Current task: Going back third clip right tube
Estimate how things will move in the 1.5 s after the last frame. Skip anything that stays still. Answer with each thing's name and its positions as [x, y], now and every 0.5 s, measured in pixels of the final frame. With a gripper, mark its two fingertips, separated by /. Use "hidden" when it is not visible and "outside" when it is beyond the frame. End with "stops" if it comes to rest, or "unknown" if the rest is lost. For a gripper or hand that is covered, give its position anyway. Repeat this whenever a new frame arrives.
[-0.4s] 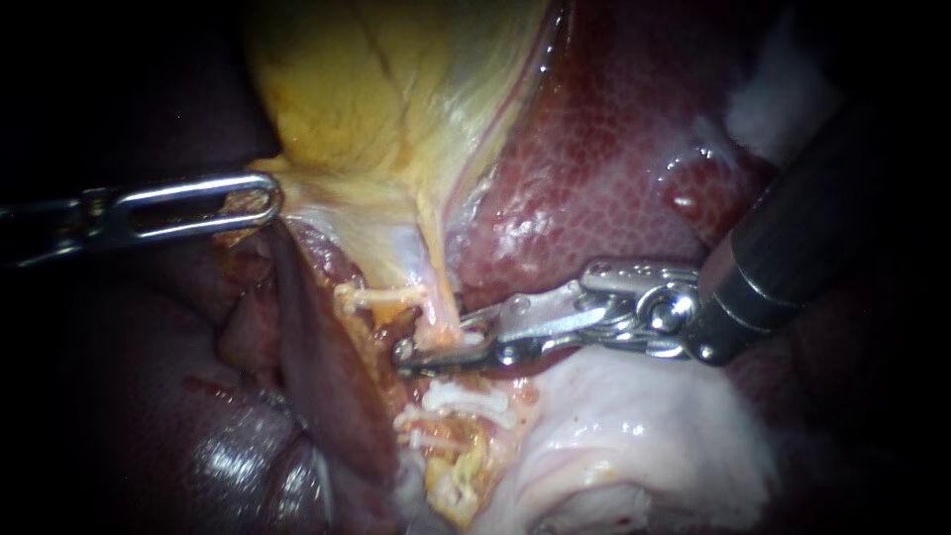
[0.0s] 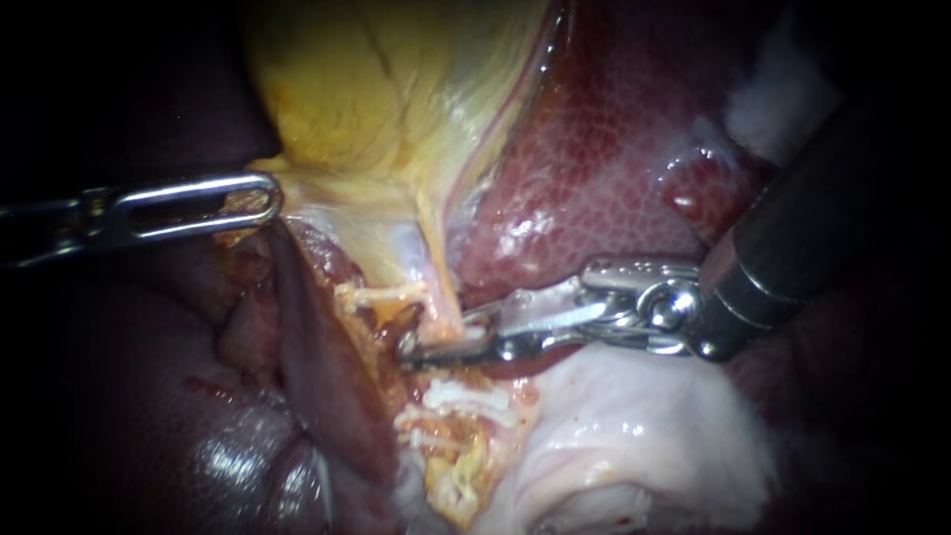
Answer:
white surgical clip: [444, 343] [447, 322] [452, 324] [487, 331]
yellow gallbladder: [398, 107] [397, 104] [404, 108] [438, 116]
left gripper: [279, 193]/[276, 204] [278, 195]/[275, 205] [285, 201]/[282, 213] [404, 242]/[401, 254]
right gripper: [403, 345]/[403, 361] [459, 294]/[459, 373] [563, 250]/[566, 339] [572, 259]/[578, 349]

